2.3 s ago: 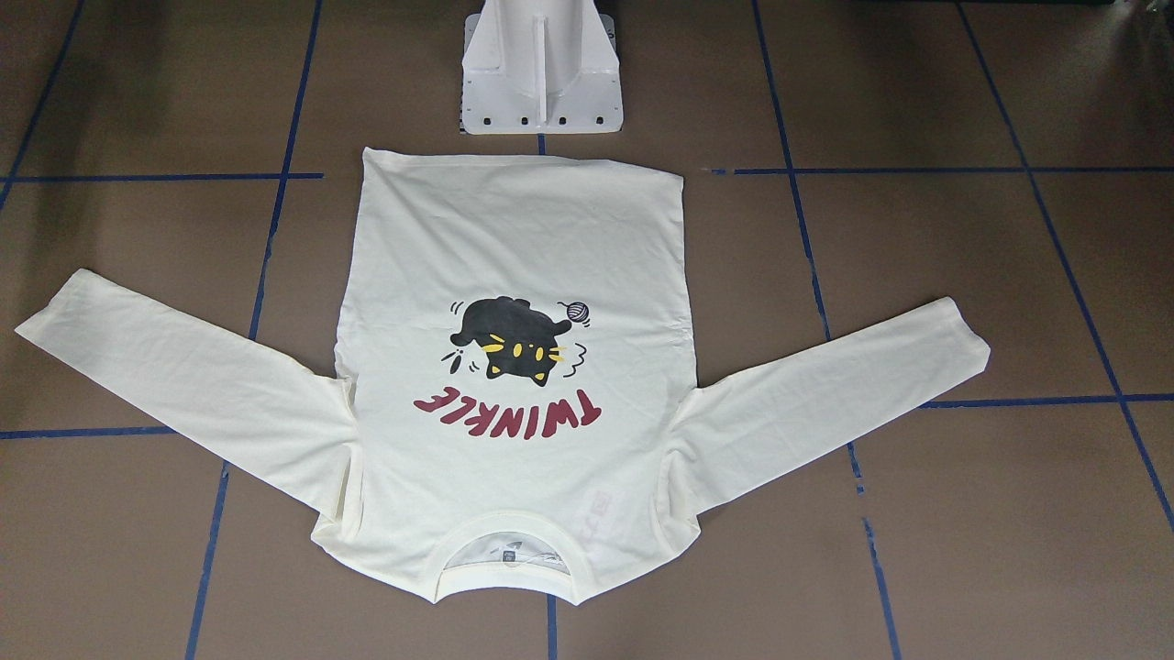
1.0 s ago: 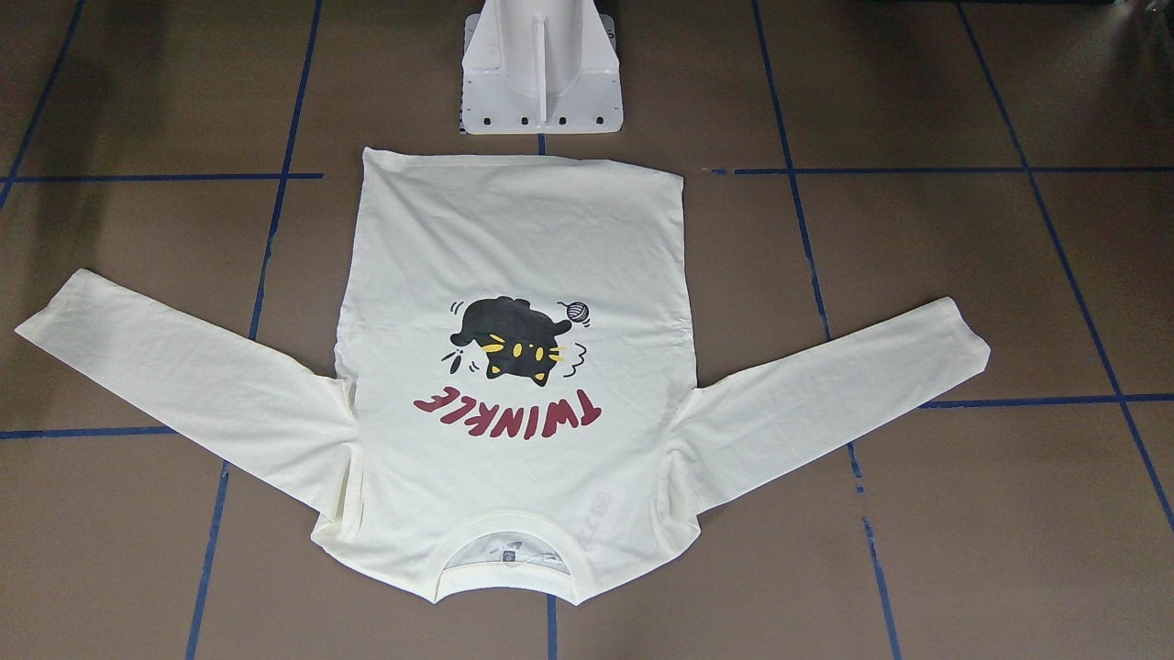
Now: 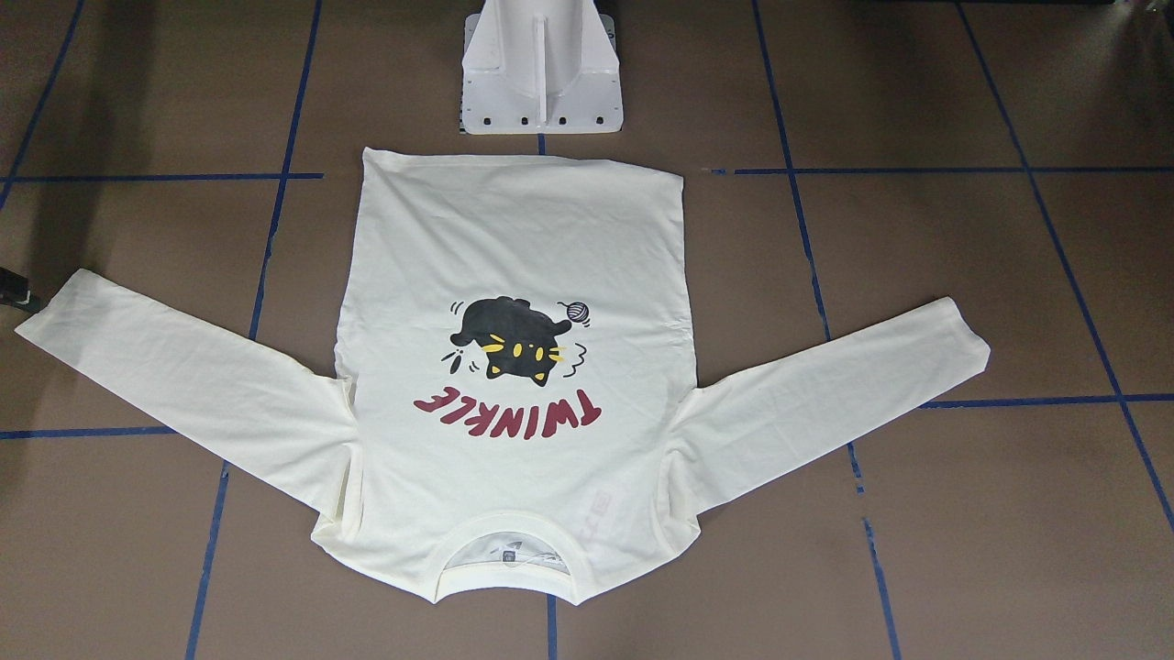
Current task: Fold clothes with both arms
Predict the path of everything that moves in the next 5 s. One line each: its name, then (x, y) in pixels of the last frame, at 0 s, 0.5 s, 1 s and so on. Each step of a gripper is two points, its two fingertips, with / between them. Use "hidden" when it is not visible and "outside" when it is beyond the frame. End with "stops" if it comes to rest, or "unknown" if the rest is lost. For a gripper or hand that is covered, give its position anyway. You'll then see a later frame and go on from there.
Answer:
white long-sleeve shirt: (514, 381) (514, 381) (514, 381) (522, 382) (530, 383) (537, 383) (542, 383) stops
robot's left gripper: outside outside outside outside outside outside outside outside/(1125, 245) (1080, 320)/(1020, 313) (1026, 363)/(973, 357) (985, 358)/(953, 354)
robot's right gripper: (39, 313)/outside (47, 327)/outside (31, 332)/(20, 333) (45, 327)/(45, 327) (258, 319)/(258, 319) (603, 340)/(602, 340) (720, 333)/(709, 333) (730, 343)/(665, 339) (443, 348)/(380, 338) (222, 316)/(163, 314) (199, 314)/(141, 312)

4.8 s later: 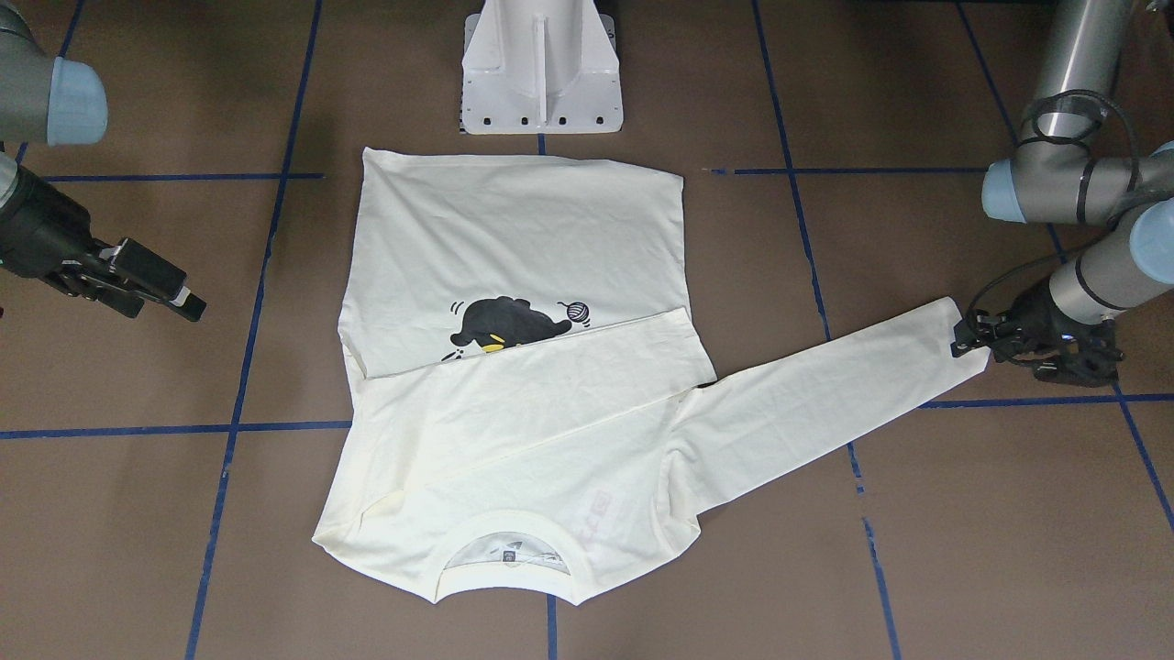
white long-sleeve shirt: (550, 383) (550, 383) (544, 383) (533, 382) (522, 381) stops
robot's left gripper: (994, 360)/(953, 354) (966, 355)/(963, 354) (902, 314)/(900, 314) (611, 289)/(610, 289) (389, 312)/(387, 312) (409, 307)/(353, 301) (577, 273)/(512, 257) (687, 258)/(634, 246) (700, 262)/(646, 251) stops
robot's right gripper: (200, 314)/(142, 312) (199, 313)/(140, 311) (183, 309)/(125, 307) (88, 308)/(28, 309) (41, 313)/outside (51, 312)/outside (251, 279)/(191, 274) (408, 200)/(358, 191) (409, 169)/(364, 157) (393, 168)/(353, 154) (376, 166)/(368, 163)

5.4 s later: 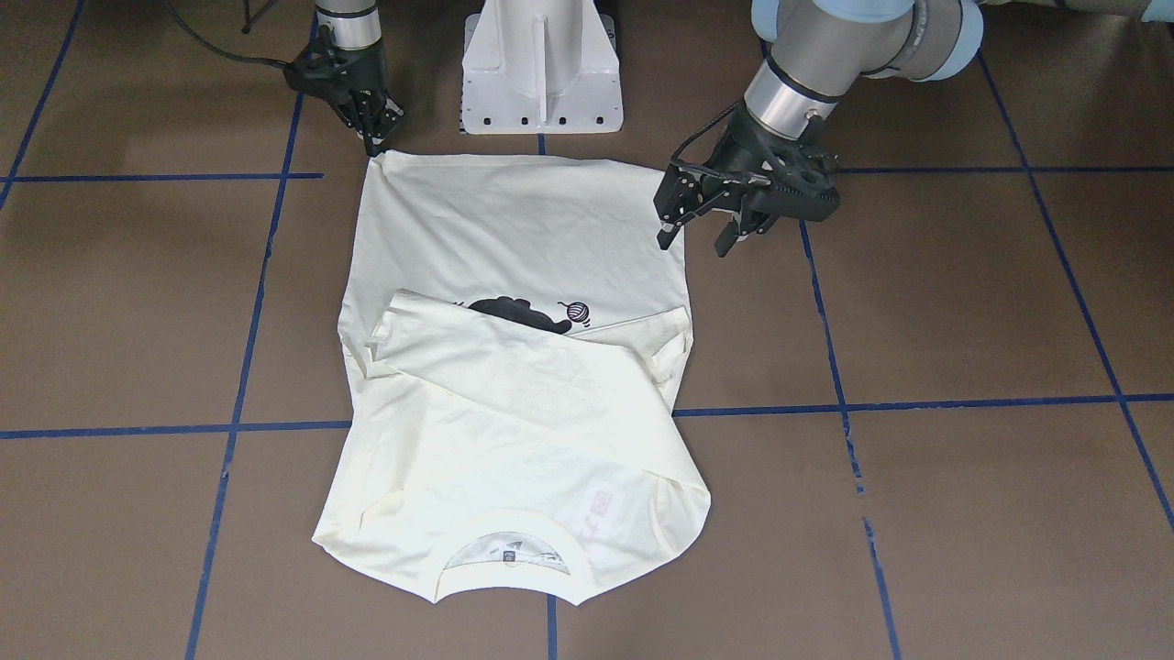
white long-sleeve shirt: (519, 381) (519, 381) (519, 381) (519, 381) (519, 381) (519, 381) (523, 364) (527, 348) (528, 343) (529, 362) (532, 399)
robot's left gripper: (714, 253)/(660, 245) (745, 230)/(695, 226) (722, 195)/(676, 198) (703, 183)/(661, 189) (693, 177)/(657, 183) (688, 179)/(657, 183) (673, 182)/(671, 182) (675, 143)/(673, 143) (677, 124)/(675, 125) (687, 211)/(685, 211) (712, 332)/(710, 333)
robot's right gripper: (375, 160)/(375, 160) (378, 154)/(378, 154) (368, 149)/(368, 149) (367, 148)/(366, 148) (367, 148)/(367, 148) (367, 148)/(367, 148) (367, 148)/(367, 148) (366, 133)/(366, 133) (360, 109)/(360, 109) (374, 165)/(373, 165) (354, 299)/(354, 299)

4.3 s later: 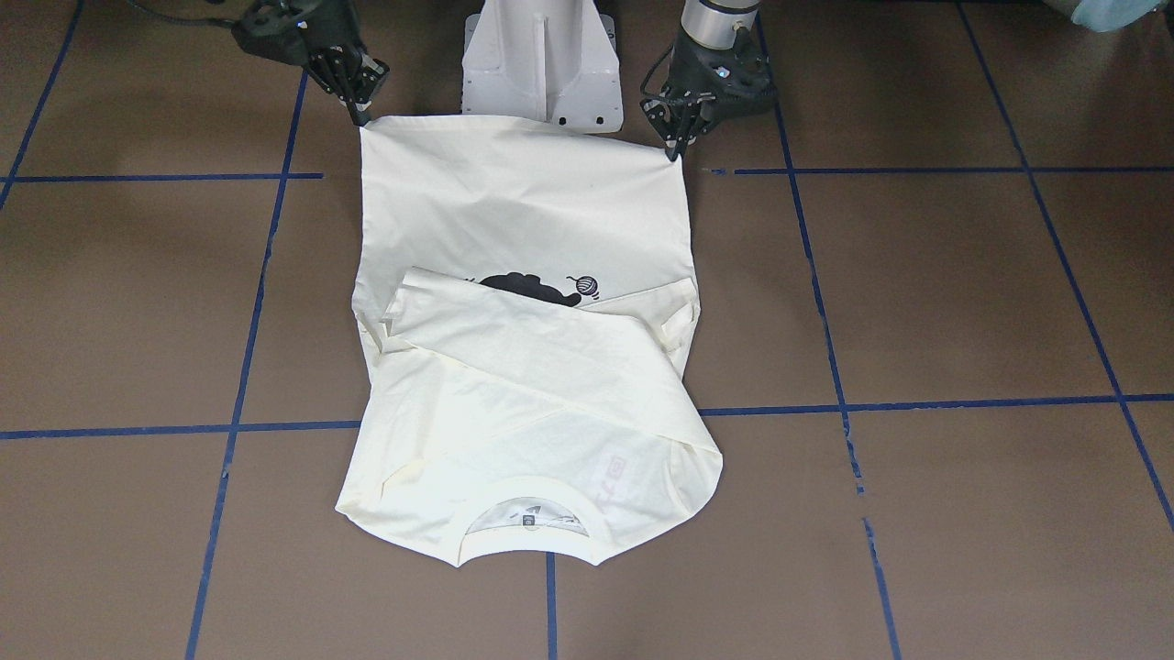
white long-sleeve shirt: (528, 345) (531, 381) (533, 410) (538, 423) (542, 436) (545, 447) (547, 451) stops
robot's left gripper: (673, 157)/(672, 158) (704, 276)/(703, 277) (710, 382)/(709, 383) (707, 445)/(706, 445) (730, 468)/(729, 469) (745, 469)/(744, 469) (757, 470)/(755, 470) (763, 471)/(756, 473) (776, 468)/(746, 475) (789, 457)/(759, 464) (788, 452)/(757, 458)
robot's right gripper: (364, 127)/(364, 127) (372, 230)/(372, 230) (342, 378)/(341, 378) (343, 475)/(343, 475) (334, 494)/(334, 494) (321, 497)/(321, 497) (314, 496)/(313, 496) (333, 490)/(333, 490) (353, 467)/(329, 456) (375, 364)/(344, 346) (393, 358)/(360, 337)

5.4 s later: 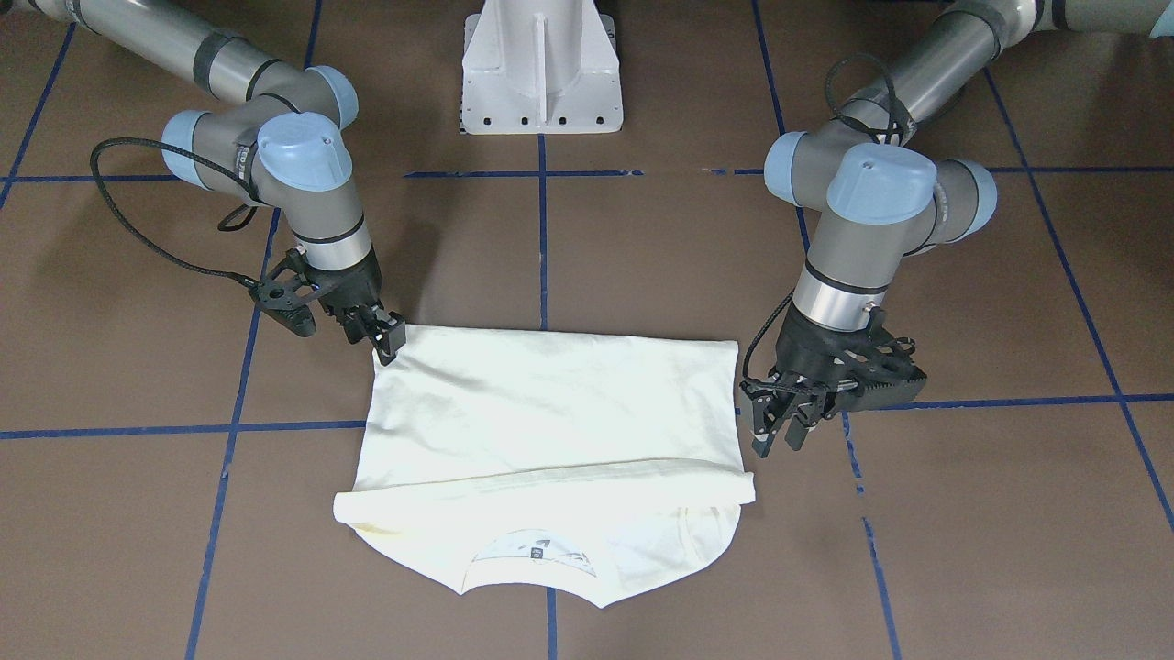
white long-sleeve shirt: (548, 457) (517, 421) (484, 385) (457, 351) (444, 324) (430, 298) (420, 277) (425, 280) (466, 302) (500, 325) (508, 348)
robot's left gripper: (790, 448)/(759, 455) (801, 446)/(771, 452) (801, 445)/(770, 452) (791, 439)/(760, 445) (723, 375)/(690, 378) (639, 285)/(612, 289) (620, 269)/(594, 274) (613, 275)/(591, 280) (622, 297)/(619, 298) (656, 422)/(654, 422) (611, 493)/(598, 494)
robot's right gripper: (387, 365)/(359, 347) (381, 353)/(381, 353) (373, 304)/(372, 304) (334, 163)/(334, 163) (356, 87)/(346, 85) (349, 121)/(300, 109) (323, 149)/(273, 135) (318, 154)/(268, 139) (316, 157)/(266, 142) (321, 162)/(272, 148) (384, 222)/(335, 208)

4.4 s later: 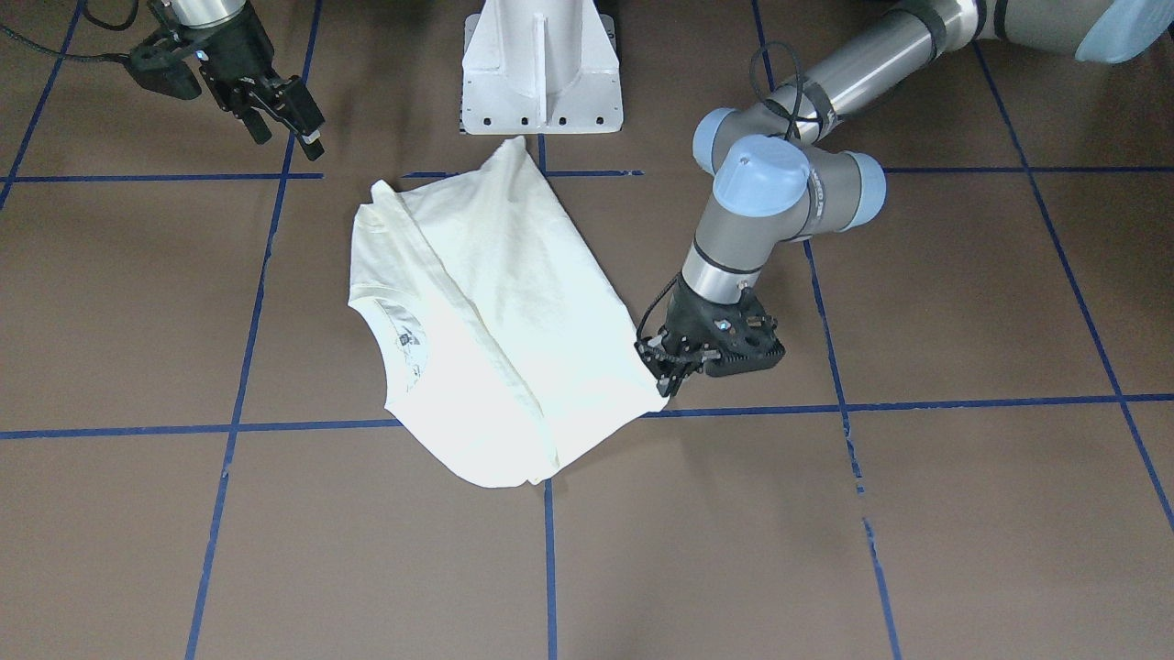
white long-sleeve shirt: (499, 321) (507, 344) (514, 365) stops
robot's left gripper: (661, 386)/(659, 387) (613, 500)/(609, 500) (660, 392)/(621, 390) (713, 347)/(676, 342) (716, 348)/(680, 343) (717, 350)/(681, 346) (718, 351)/(681, 347) (718, 350)/(681, 345) (722, 349)/(685, 345) (728, 348)/(691, 344) (731, 349)/(695, 346)
robot's right gripper: (318, 160)/(269, 146) (363, 206)/(315, 192) (466, 262)/(409, 246) (481, 248)/(417, 248) (478, 236)/(418, 245) (478, 233)/(420, 242) (439, 233)/(381, 242) (373, 220)/(311, 231) (425, 266)/(362, 280) (459, 302)/(398, 317) (427, 317)/(366, 330)

